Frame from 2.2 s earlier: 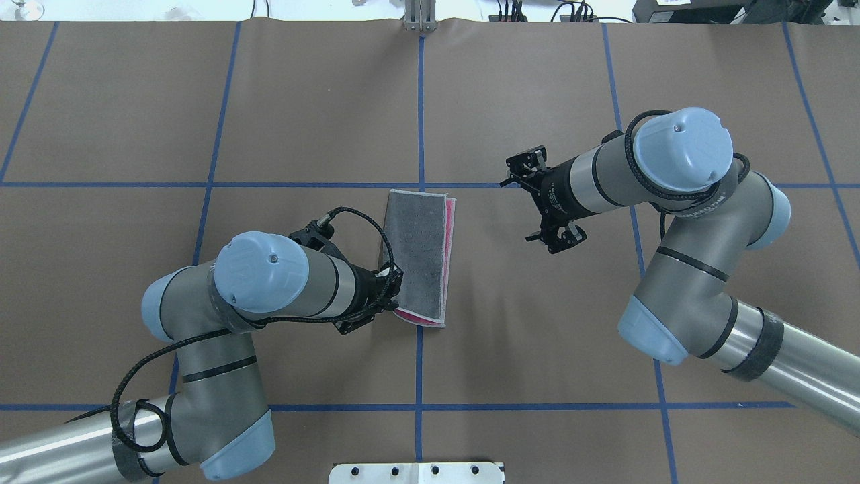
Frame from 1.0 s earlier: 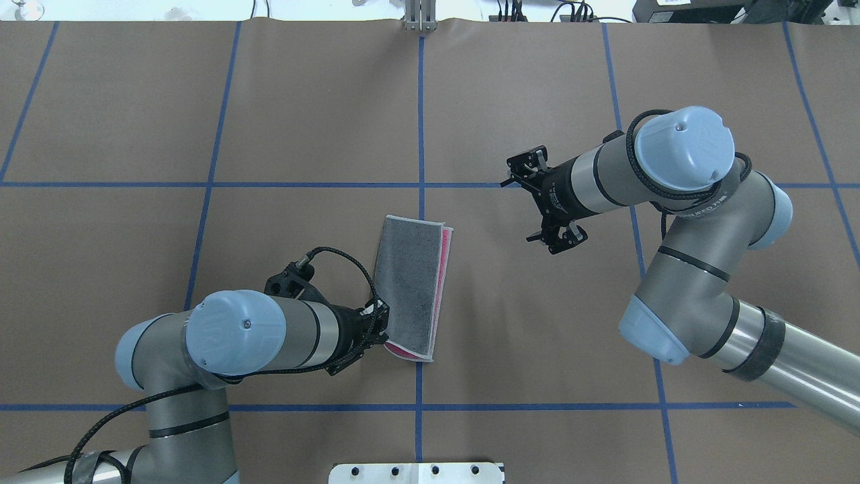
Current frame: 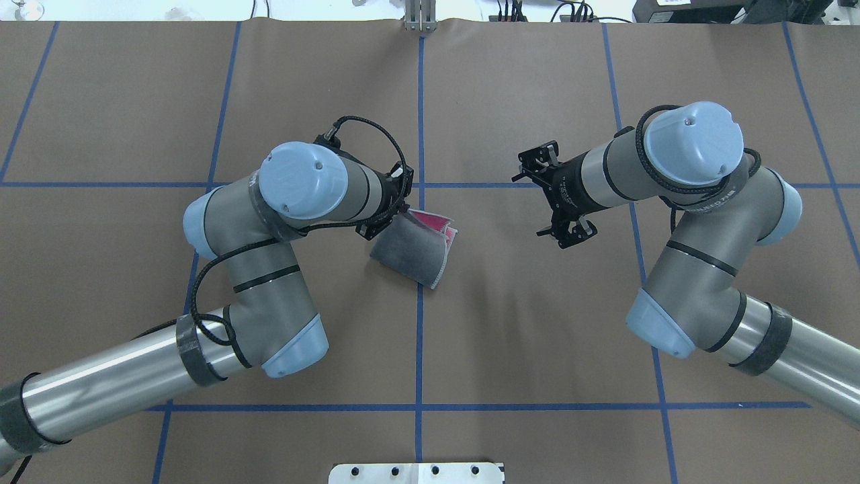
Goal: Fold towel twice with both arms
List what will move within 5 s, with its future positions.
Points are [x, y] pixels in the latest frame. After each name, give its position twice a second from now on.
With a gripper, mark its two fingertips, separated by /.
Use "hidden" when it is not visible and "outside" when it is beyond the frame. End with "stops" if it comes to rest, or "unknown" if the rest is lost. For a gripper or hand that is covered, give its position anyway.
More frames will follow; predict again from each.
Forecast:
grey and pink towel: [414, 245] [412, 230] [411, 221] stops
robot's left gripper: [404, 210]/[405, 209] [408, 184]/[408, 184] [414, 176]/[415, 174] [407, 171]/[419, 149] [392, 162]/[418, 117] [385, 155]/[411, 109] [377, 149]/[402, 102] stops
robot's right gripper: [517, 182]/[540, 231] [519, 184]/[542, 232] [518, 184]/[541, 232] [514, 182]/[537, 231] [493, 163]/[514, 210] [464, 165]/[483, 206] [438, 181]/[455, 214] [434, 177]/[450, 206] [441, 180]/[457, 207] [443, 184]/[455, 204] [445, 191]/[449, 197]

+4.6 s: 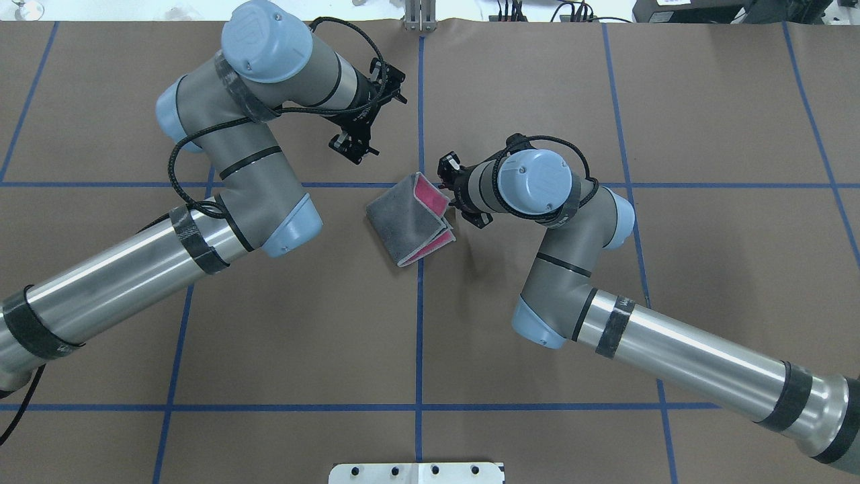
robot's right gripper: [444, 186]/[453, 202] [447, 194]/[447, 194] [443, 195]/[443, 195] [448, 207]/[448, 207] [451, 228]/[451, 228] [460, 209]/[460, 209] [457, 207]/[457, 207] [444, 200]/[456, 218] [437, 211]/[460, 251] [433, 208]/[454, 245] [433, 216]/[451, 247]

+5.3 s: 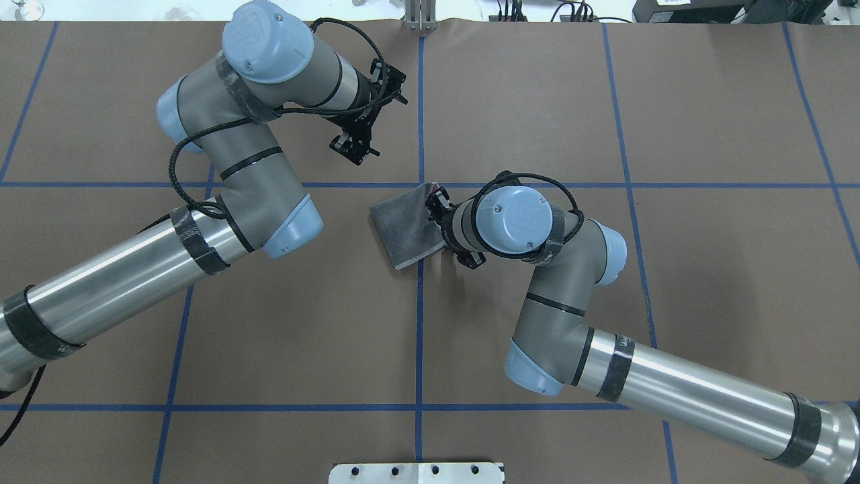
robot's left gripper: [376, 151]/[401, 104] [376, 151]/[401, 104] [377, 151]/[402, 104] [379, 151]/[404, 104] [379, 152]/[404, 105] [378, 153]/[403, 107] [377, 154]/[402, 108] [338, 170]/[371, 129] [212, 196]/[258, 177] [59, 204]/[111, 210] outside
robot's right gripper: [434, 220]/[448, 244] [438, 232]/[439, 233] [442, 216]/[442, 217] [452, 206]/[452, 207] [458, 204]/[458, 205] [461, 180]/[478, 207] [461, 160]/[487, 200] [501, 143]/[534, 179] [611, 136]/[653, 160] [746, 149]/[793, 157] [842, 166]/outside

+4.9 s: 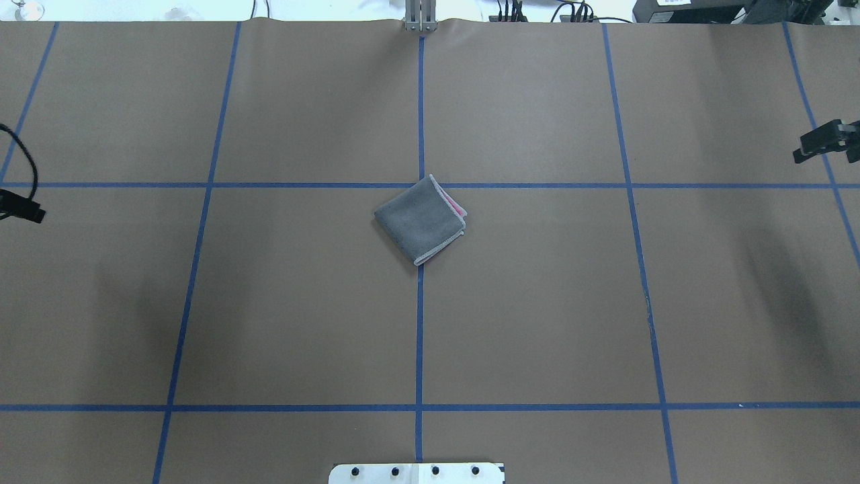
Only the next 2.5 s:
robot's right gripper: [826, 164]/outside [859, 172]/outside outside outside outside outside

